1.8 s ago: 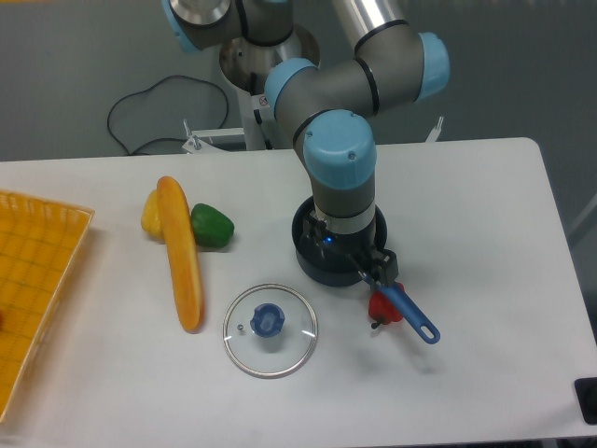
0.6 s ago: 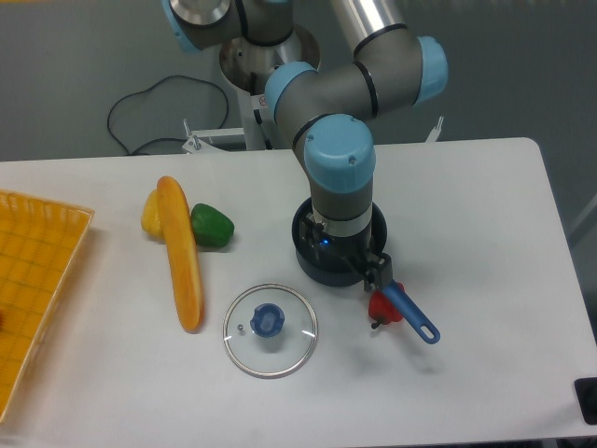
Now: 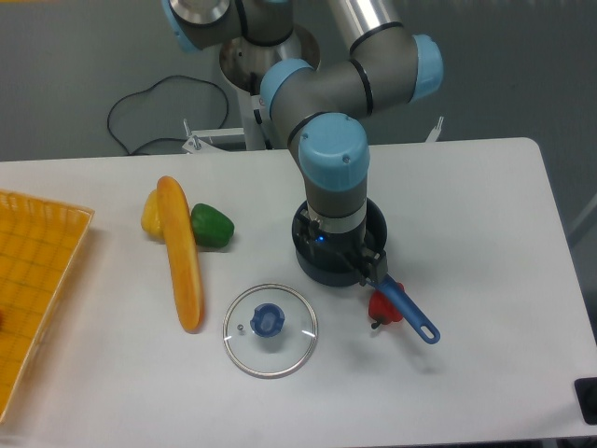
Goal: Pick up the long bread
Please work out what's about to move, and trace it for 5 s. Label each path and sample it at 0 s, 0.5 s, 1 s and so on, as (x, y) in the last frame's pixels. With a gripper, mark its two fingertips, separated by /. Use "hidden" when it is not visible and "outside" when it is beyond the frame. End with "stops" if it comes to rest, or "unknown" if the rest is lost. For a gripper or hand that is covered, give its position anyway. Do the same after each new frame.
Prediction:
gripper: (363, 280)/(318, 251) (346, 286)/(303, 257) (327, 288)/(282, 261) (328, 298)/(282, 273) (317, 297)/(270, 275) (299, 283)/(253, 261) (289, 267)/(241, 253) (281, 270)/(231, 264) (262, 271)/(212, 264) (253, 276)/(204, 271) (248, 276)/(199, 274)

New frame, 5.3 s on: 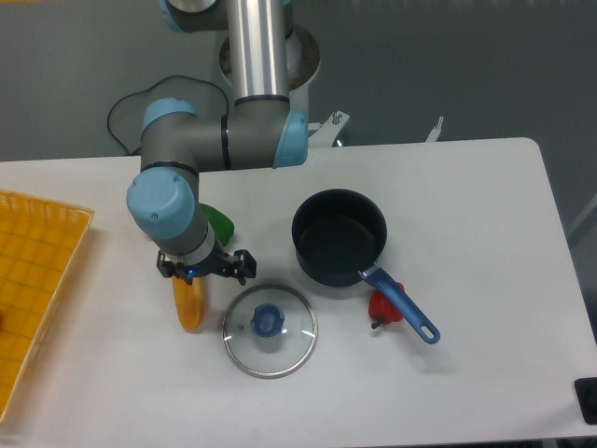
gripper: (241, 278)/(192, 278) (235, 291)/(186, 293) (233, 292)/(184, 293) (223, 289)/(174, 291) (221, 291)/(174, 292) (220, 293)/(173, 294) (218, 296)/(171, 296) (214, 297)/(170, 297) (206, 299)/(179, 298) (199, 300)/(183, 300) (197, 299)/(185, 298)

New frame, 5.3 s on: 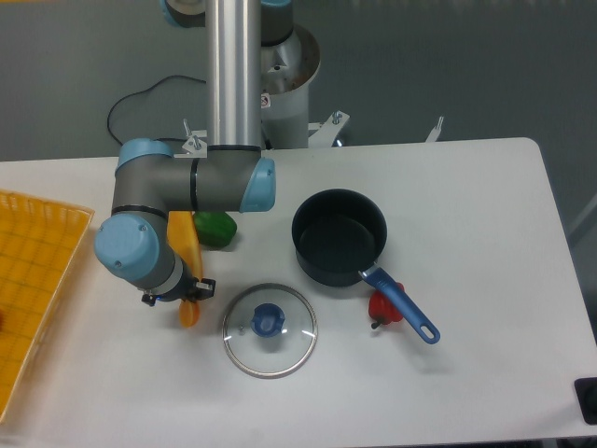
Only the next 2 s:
long bread: (186, 250) (191, 244) (195, 239) (205, 229) (227, 228)
gripper: (195, 296)/(187, 295) (195, 291)/(186, 289) (196, 286)/(187, 285) (196, 276)/(187, 274) (214, 271)/(205, 267)

